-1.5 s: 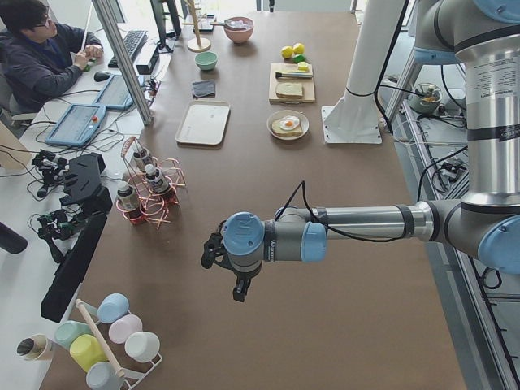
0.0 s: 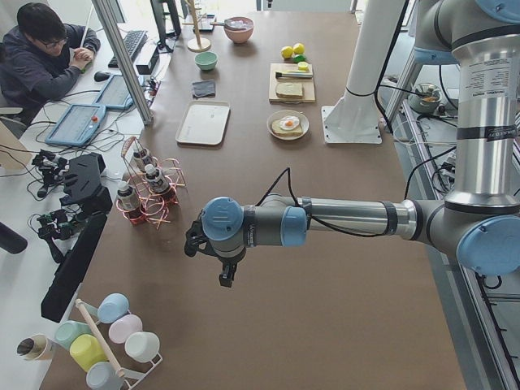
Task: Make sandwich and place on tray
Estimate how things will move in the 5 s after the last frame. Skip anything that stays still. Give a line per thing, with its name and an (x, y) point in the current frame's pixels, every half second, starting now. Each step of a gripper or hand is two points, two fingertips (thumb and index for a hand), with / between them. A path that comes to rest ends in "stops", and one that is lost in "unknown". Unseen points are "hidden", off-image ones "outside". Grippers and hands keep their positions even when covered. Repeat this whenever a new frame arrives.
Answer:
hand on the right: (81, 51)/(76, 55) (81, 51)/(76, 55) (81, 51)/(76, 55) (82, 51)/(77, 55) (85, 52)/(80, 55) (88, 52)/(83, 55) stops
robot's left gripper: (231, 279)/(239, 249) (209, 253)/(223, 226) (191, 222)/(209, 198) (194, 200)/(207, 177) (216, 175)/(223, 154) (234, 148)/(238, 128) (249, 134)/(251, 115) (254, 131)/(256, 112) stops
robot's right gripper: (269, 9)/(268, 2) (263, 5)/outside outside (252, 7)/(249, 2) (252, 24)/(252, 20) (264, 44)/(266, 39) (281, 67)/(283, 61) (294, 79)/(295, 73) (298, 86)/(298, 81) stops

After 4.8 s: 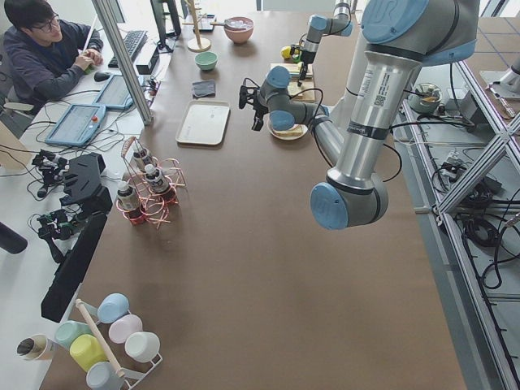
plain bread slice: (289, 90) (287, 85) (285, 80) (284, 76) hidden hidden hidden hidden (288, 121) stops
robot's left gripper: (253, 129)/(255, 111) (254, 129)/(255, 110) (254, 128)/(255, 110) (254, 127)/(256, 109) (254, 127)/(256, 109) (254, 127)/(256, 109) (254, 127)/(256, 109) (254, 128)/(256, 109) (258, 132)/(259, 114) (269, 140)/(269, 123) (284, 144)/(284, 127)
robot's right gripper: (298, 88)/(298, 85) (298, 87)/(298, 86) (292, 78)/(292, 78) (289, 77)/(289, 77) (294, 96)/(293, 95) (297, 109)/(296, 109) (298, 113)/(298, 113) (293, 110)/(291, 107) (268, 93)/(268, 87) (246, 67)/(248, 58) (244, 56)/(244, 47)

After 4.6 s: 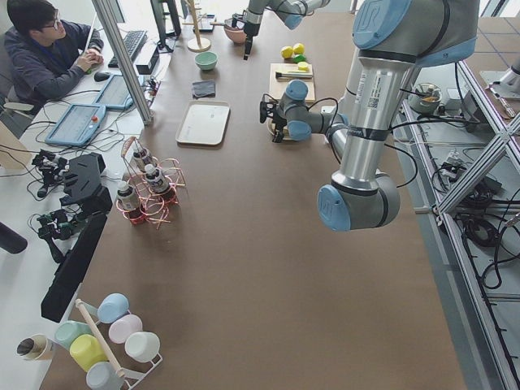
plain bread slice: (288, 121) (288, 121) (288, 121) (287, 121) (287, 119) (279, 116) (253, 111) (225, 106) (208, 105) (200, 106) (202, 109)
round white plate: (288, 125) (288, 125) (288, 125) (287, 125) (287, 123) (280, 120) (254, 115) (226, 111) (208, 109) (200, 111) (202, 114)
bread slice with fried egg: (288, 126) (288, 126) (288, 126) (287, 125) (287, 124) (280, 121) (254, 116) (226, 112) (208, 110) (200, 111) (202, 115)
hand on the right: (91, 52)/(87, 55) (92, 53)/(91, 57) (93, 53)/(95, 59) (94, 54)/(99, 61) (94, 54)/(100, 61) (94, 54)/(100, 61) (94, 53)/(98, 61) (93, 53)/(97, 60) (92, 53)/(95, 60) (92, 52)/(94, 59) (91, 51)/(91, 57)
robot's left gripper: (274, 141)/(274, 124) (287, 144)/(286, 128) (290, 145)/(290, 137) (291, 144)/(291, 137) (289, 138)/(289, 137) (276, 133)/(276, 133) (255, 127)/(255, 127) (230, 124)/(230, 123) (206, 123)/(206, 123) stops
robot's right gripper: (245, 62)/(246, 54) (244, 55)/(245, 47) (245, 54)/(245, 46) (245, 54)/(246, 46) (245, 54)/(246, 46) (246, 54)/(246, 45) (250, 51)/(249, 42) (252, 36)/(250, 28) (255, 26)/(252, 17) stops

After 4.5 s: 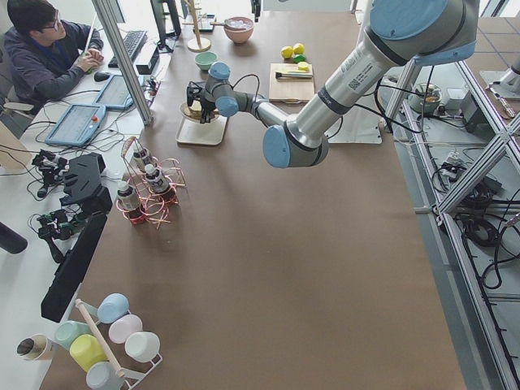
robot's left gripper: (202, 124)/(202, 123) (205, 124)/(205, 122) (211, 131)/(212, 115) (227, 127)/(229, 110) (225, 137)/(230, 120) (212, 194)/(222, 174) (208, 250)/(224, 226) (229, 296)/(242, 268) (234, 305)/(244, 276) (233, 311)/(244, 282) (233, 313)/(244, 284)
robot's right gripper: (256, 24)/(253, 15) (256, 24)/(253, 16) (257, 25)/(255, 16) (260, 23)/(256, 15) (262, 17)/(258, 10) (265, 15)/(262, 9) (267, 17)/(265, 10) (268, 15)/(266, 9) (269, 16)/(266, 9) (272, 12)/(270, 4) (272, 12)/(270, 4)

